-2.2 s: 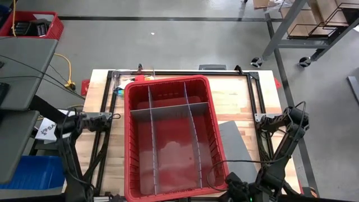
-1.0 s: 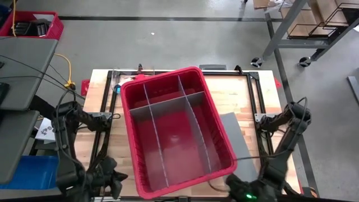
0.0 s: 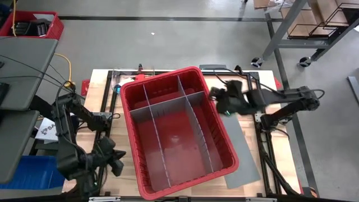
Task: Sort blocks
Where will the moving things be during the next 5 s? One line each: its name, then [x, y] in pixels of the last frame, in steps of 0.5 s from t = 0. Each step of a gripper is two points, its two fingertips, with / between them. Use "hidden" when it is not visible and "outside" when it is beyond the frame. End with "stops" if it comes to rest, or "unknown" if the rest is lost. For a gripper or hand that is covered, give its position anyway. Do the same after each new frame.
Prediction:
red bin with dividers: [178, 133] [178, 133] [178, 133] [179, 133] [181, 133] [174, 133] [172, 134] [173, 135] [173, 136] [165, 137] [155, 138]
gray slotted divider sheet: [231, 150] [231, 150] [231, 150] [229, 153] [229, 159] [228, 161] [227, 161] [228, 161] [228, 161] [227, 162] [225, 163]
robot's left gripper: [125, 153]/[125, 153] [114, 159]/[114, 159] [118, 146]/[118, 146] [126, 134]/[126, 134] [130, 126]/[130, 126] [127, 123]/[127, 123] [125, 125]/[125, 125] [115, 132]/[115, 132] [112, 139]/[112, 139] [120, 123]/[120, 123] [130, 113]/[130, 113]
robot's right gripper: [215, 91]/[215, 91] [217, 93]/[217, 93] [223, 120]/[223, 120] [225, 139]/[225, 139] [225, 146]/[225, 146] [219, 144]/[219, 144] [219, 147]/[219, 147] [221, 147]/[221, 147] [222, 146]/[222, 146] [208, 143]/[208, 143] [203, 136]/[203, 136]

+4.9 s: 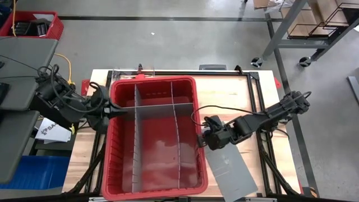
robot's left gripper: [128, 112]/[128, 112] [149, 129]/[149, 129] [184, 147]/[184, 149] [196, 145]/[195, 151] [182, 151]/[183, 158] [183, 160]/[183, 166] [181, 185]/[181, 185] [162, 199]/[162, 199] [163, 197]/[163, 197] outside outside
robot's right gripper: [201, 137]/[201, 137] [226, 176]/[226, 176] outside outside outside/[231, 200] [252, 177]/[252, 177] [261, 176]/[261, 176] [259, 175]/[259, 175] [254, 172]/[254, 172] [252, 184]/[252, 184] [238, 194]/[238, 194]

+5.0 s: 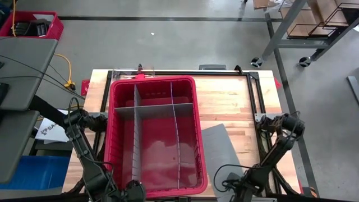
red bin with dividers: [155, 138] [155, 136] [155, 136] [155, 136] [155, 136] [155, 136] [153, 136] [147, 135] [145, 137] stops
gray slotted divider sheet: [220, 164] [211, 164] stops
robot's left gripper: outside outside outside outside outside outside [132, 188]/[132, 188] [124, 186]/[124, 186] [131, 188]/[131, 188] [150, 181]/[150, 181] [155, 176]/[155, 176]
robot's right gripper: [239, 194]/[239, 194] [219, 195]/[219, 195] outside outside outside outside outside [192, 181]/[192, 181] [203, 186]/[203, 186] outside outside

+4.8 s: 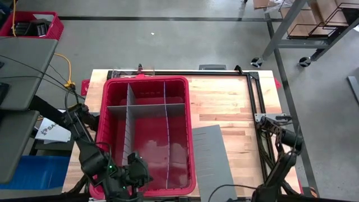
robot's left gripper: [153, 179]/[153, 179] [156, 175]/[156, 175] [159, 172]/[159, 172] [160, 171]/[160, 171] [159, 171]/[159, 171] [176, 201]/[176, 201] outside outside outside [146, 190]/[146, 190] [139, 198]/[139, 198]
robot's right gripper: outside outside outside outside [216, 185]/[217, 178] [218, 178]/[218, 178] [221, 185]/[221, 185] [220, 194]/[220, 194] outside outside [177, 193]/[177, 193]

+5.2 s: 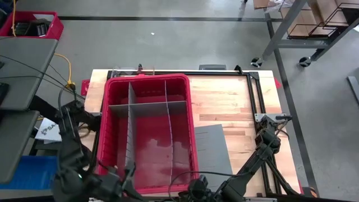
red bin with dividers: [147, 135] [151, 136] [156, 136] stops
gray slotted divider sheet: [213, 163] [214, 163] [215, 163] [215, 163] [215, 163] [215, 163] [219, 164] [221, 163] [222, 162] [223, 157] [224, 146]
robot's right gripper: [176, 190]/[176, 190] [198, 200]/[198, 200] outside outside outside [213, 186]/[213, 186] [233, 183]/[233, 183] [228, 173]/[228, 173] [214, 160]/[214, 160] [209, 144]/[209, 144] [211, 130]/[211, 130]

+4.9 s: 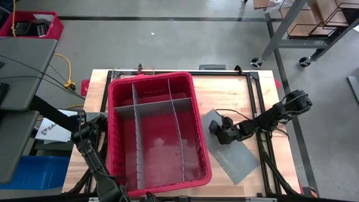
gray slotted divider sheet: [224, 146] [224, 146] [224, 146] [224, 148] [216, 156] [211, 161] stops
robot's left gripper: outside outside outside outside outside outside outside outside [102, 179]/[102, 179] [82, 168]/[82, 168] [104, 176]/[104, 176]
robot's right gripper: [211, 131]/[211, 131] [209, 124]/[209, 124] [234, 135]/[234, 135] [245, 142]/[245, 142] [235, 163]/[235, 163] [229, 170]/[229, 170] [238, 194]/[238, 194] outside stops

